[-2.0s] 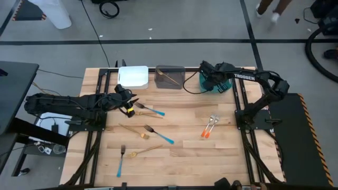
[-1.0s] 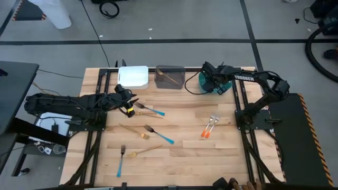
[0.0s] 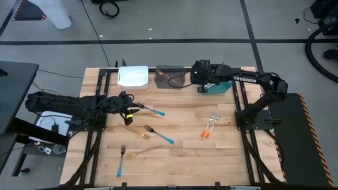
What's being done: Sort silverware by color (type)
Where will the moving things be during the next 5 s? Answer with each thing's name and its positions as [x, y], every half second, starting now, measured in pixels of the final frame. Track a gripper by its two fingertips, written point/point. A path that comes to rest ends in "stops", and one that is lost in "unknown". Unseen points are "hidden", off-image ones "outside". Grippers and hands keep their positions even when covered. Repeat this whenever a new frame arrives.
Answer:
black fork with blue handle: [159, 135] [159, 135] [159, 135] [159, 135] [159, 135] [159, 135] [159, 135] [159, 135] [158, 129] [154, 119] [149, 106]
robot's left gripper: [139, 106]/[140, 110] [140, 115]/[140, 119] [143, 119]/[144, 123] [148, 123]/[148, 127] [157, 127]/[156, 132] [158, 130]/[157, 134] [159, 132]/[158, 136] [158, 133]/[157, 135] [156, 130]/[156, 131] [152, 119]/[152, 119] [147, 105]/[147, 106]
robot's right gripper: [198, 78]/[198, 75] [186, 94]/[187, 91] [179, 104]/[180, 101] [180, 109]/[181, 106] [185, 116]/[186, 113] [187, 117]/[188, 114] [185, 116]/[187, 113] [184, 118]/[186, 115] stops

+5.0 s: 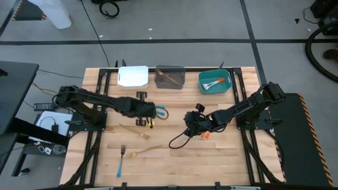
black fork with blue handle: [149, 106] [142, 88] [135, 79] [132, 74] [132, 75] [133, 78] stops
robot's left gripper: [147, 105]/[147, 106] [141, 88]/[141, 88] [136, 77]/[136, 77] [131, 75]/[131, 75] [132, 74]/[132, 75] [132, 76]/[134, 78] [136, 78]/[137, 80] [144, 85]/[144, 88] [150, 104]/[149, 107] [149, 107]/[149, 110] [149, 106]/[148, 111]
robot's right gripper: [184, 119]/[185, 116] [181, 122]/[183, 118] [181, 122]/[182, 119] [181, 123]/[182, 120] stops

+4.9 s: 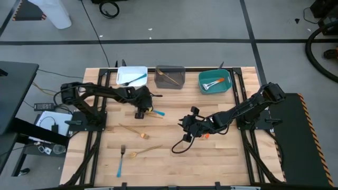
black fork with blue handle: [150, 109] [149, 106] [148, 101] [141, 84] [134, 73] [134, 76] [134, 79] stops
robot's left gripper: [149, 106]/[148, 110] [148, 109]/[147, 110] [146, 101]/[146, 101] [141, 81]/[141, 81] [132, 72]/[132, 73] [132, 76]/[132, 77] [131, 76]/[133, 79] [136, 74]/[138, 77] [140, 80]/[142, 83] [139, 81]/[141, 84] [135, 81]/[137, 84]
robot's right gripper: [178, 124]/[179, 120] [178, 124]/[179, 120] [178, 124]/[179, 120] [178, 124]/[179, 120] [178, 124]/[179, 120] [178, 124]/[179, 120] [178, 124]/[179, 120] [178, 124]/[179, 120] [179, 123]/[180, 120] [180, 120]/[181, 117] [183, 118]/[184, 116]

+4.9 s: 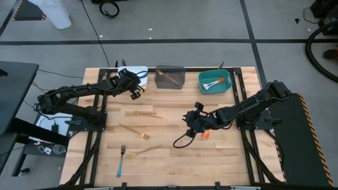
robot's left gripper: [136, 80]/[137, 84] [140, 84]/[142, 87] [143, 89]/[144, 93] [145, 98]/[146, 102] [149, 106]/[150, 110] [151, 118]/[151, 122] [149, 117]/[149, 120] [146, 113]/[147, 116] stops

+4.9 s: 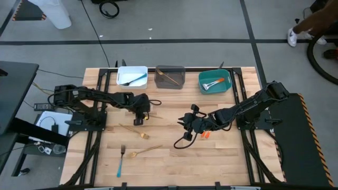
gold fork: [148, 115] [148, 115] [148, 114] [150, 112] [151, 108] [154, 103] [157, 93] [161, 82] [165, 71] [165, 78] [167, 79]
robot's left gripper: [146, 111]/[146, 117] [145, 113]/[145, 118] [145, 115]/[145, 115] [145, 113]/[145, 114] [148, 108]/[148, 109] [152, 101]/[152, 102] [155, 93]/[155, 93] [157, 81]/[157, 81] [162, 71]/[162, 71] [164, 72]/[163, 72] [165, 70]/[165, 71]

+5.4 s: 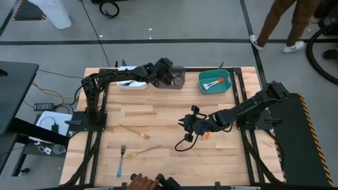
robot's left gripper: [168, 71]/[167, 72] [169, 71]/[169, 72] [168, 75]/[168, 75] [169, 77]/[168, 77] [169, 72]/[167, 75] [168, 75]/[168, 78] [156, 93]/[156, 95] [149, 100]/[149, 102] [141, 115]/[141, 117] [137, 123]/[137, 125] [135, 129]/[134, 131]
robot's right gripper: [178, 123]/[179, 121] [186, 123]/[187, 120] stops

